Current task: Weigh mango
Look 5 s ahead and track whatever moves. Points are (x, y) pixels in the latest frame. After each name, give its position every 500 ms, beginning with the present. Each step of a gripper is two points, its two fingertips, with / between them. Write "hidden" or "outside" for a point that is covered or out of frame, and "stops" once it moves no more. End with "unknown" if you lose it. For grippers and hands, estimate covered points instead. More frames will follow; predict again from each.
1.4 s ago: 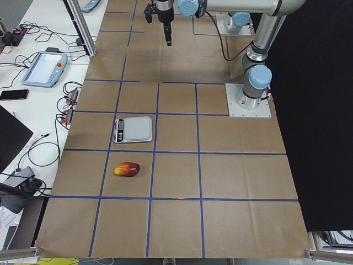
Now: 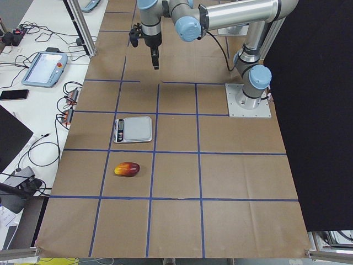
red and yellow mango: (127, 169) (127, 169) (127, 169) (127, 169) (127, 168) (126, 167) (125, 164) (127, 141) (129, 130) (130, 123) (130, 123)
black robot gripper: (157, 69)/(157, 61) (143, 115)/(144, 106) (127, 150)/(128, 140) (120, 171)/(121, 160) (123, 176)/(125, 164) (122, 176)/(124, 165) (121, 173)/(123, 162) (126, 149)/(127, 139) (129, 137)/(129, 128) (131, 126)/(132, 117) (134, 117)/(134, 108)

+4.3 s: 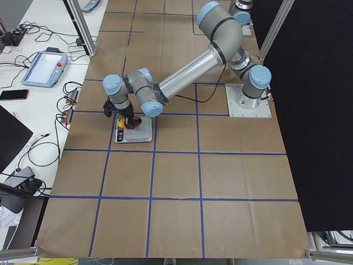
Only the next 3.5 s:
black robot gripper: (130, 129)/(131, 120) (133, 120)/(134, 111) (136, 111)/(136, 102) (143, 87)/(143, 79) (154, 48)/(154, 41) (157, 48)/(157, 41) (161, 49)/(160, 42) (164, 49)/(164, 42)

